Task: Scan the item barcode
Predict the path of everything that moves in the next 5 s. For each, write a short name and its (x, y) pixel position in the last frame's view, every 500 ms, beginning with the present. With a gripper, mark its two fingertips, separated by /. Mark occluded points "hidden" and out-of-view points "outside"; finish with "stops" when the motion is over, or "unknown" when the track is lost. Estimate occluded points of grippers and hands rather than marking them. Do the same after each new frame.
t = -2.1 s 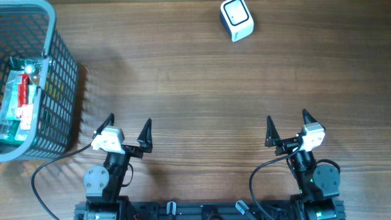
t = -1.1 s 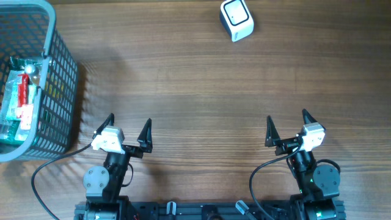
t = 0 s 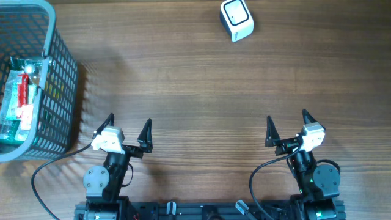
small yellow bottle with silver cap: (34, 75) (34, 75) (34, 75) hidden hidden (34, 75) (34, 75) (34, 75) (24, 62) (10, 28) (73, 24)
robot's left gripper: (114, 115)/(144, 119) (114, 115)/(144, 119) (98, 104)/(135, 111) (54, 42)/(104, 45) outside outside/(25, 46) (26, 72)/(47, 67) (39, 77)/(51, 74) (33, 67)/(40, 66) outside (61, 6)/(72, 4)

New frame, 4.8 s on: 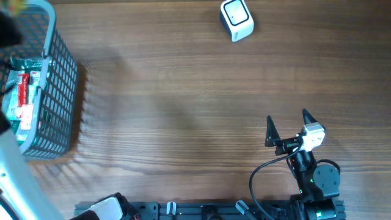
small yellow bottle with silver cap: (12, 3) (165, 55) (236, 84) hidden hidden (249, 98) hidden hidden hidden hidden hidden
robot's left gripper: outside (158, 38)/(167, 38) (243, 77)/(250, 78) (252, 87)/(259, 89) (241, 90)/(265, 94) (225, 46)/(260, 53) (246, 80)/(265, 91) (255, 94)/(261, 98) (243, 87)/(248, 88) (232, 86)/(253, 89) (197, 38)/(231, 39)

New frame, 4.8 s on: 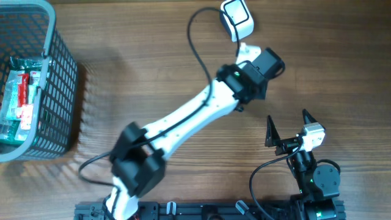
jar with green lid: hidden hidden hidden hidden hidden hidden hidden hidden (31, 42) (108, 40) (169, 69)
small red and white packet: (27, 116) hidden hidden (27, 116) (27, 116) hidden hidden hidden hidden (88, 29) (159, 56)
robot's left gripper: (228, 74)/(256, 79) (104, 14)/(145, 6) outside/(4, 40) outside/(11, 84) (24, 129)/(40, 102) (30, 131)/(46, 105) (41, 129)/(51, 113) (23, 109)/(31, 95) outside/(7, 15) (103, 38)/(119, 37) (160, 61)/(172, 72)

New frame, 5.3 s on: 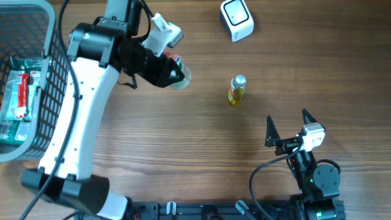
jar with green lid: (178, 76) (178, 78) (183, 102) (182, 103) (181, 102) (182, 102) (183, 103) (185, 103) (201, 104) stops
small red and white packet: (171, 62) hidden hidden hidden (177, 100) hidden hidden hidden hidden (201, 104) hidden
robot's left gripper: (165, 65)/(178, 73) (167, 74)/(183, 72) (177, 101)/(190, 96) (165, 105)/(192, 99) (169, 74)/(194, 92) (172, 90)/(192, 107) (179, 94)/(188, 104) (181, 98)/(192, 100) (192, 105)/(211, 98) (179, 86)/(209, 88) (195, 91)/(212, 109)

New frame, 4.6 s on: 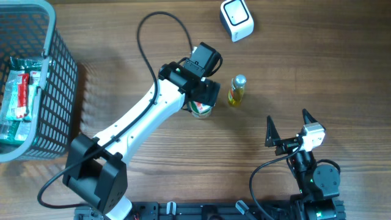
jar with green lid: (201, 105) (201, 105) (201, 105) (201, 105) (201, 105) (201, 105) (202, 105) (202, 105) (202, 105) (204, 106) (209, 110)
small red and white packet: (201, 104) hidden hidden (161, 105) (154, 114) (154, 114) (154, 114) (154, 114) hidden hidden hidden
robot's left gripper: (182, 82)/(210, 93) (196, 92)/(211, 108) (188, 85)/(203, 98) (155, 90)/(182, 98) (189, 90)/(206, 112) (195, 97)/(208, 115) (199, 103)/(207, 113) (196, 105)/(209, 104) (185, 94)/(213, 97) (201, 99)/(216, 111) (207, 105)/(219, 112)

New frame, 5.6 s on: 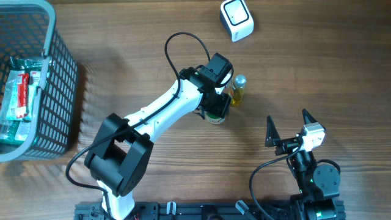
small red and white packet: hidden hidden (154, 114) (154, 114) (154, 114) (154, 114) (154, 114) (170, 105) (176, 103) (176, 108) (177, 114)
robot's left gripper: (211, 105)/(226, 111) (200, 89)/(221, 95) (122, 84)/(146, 74) (131, 116)/(136, 114) (142, 119)/(147, 117) (146, 117)/(147, 117) (147, 117)/(148, 116) (168, 105)/(168, 105) (179, 80)/(179, 80) (187, 96)/(187, 96) (185, 109)/(185, 109)

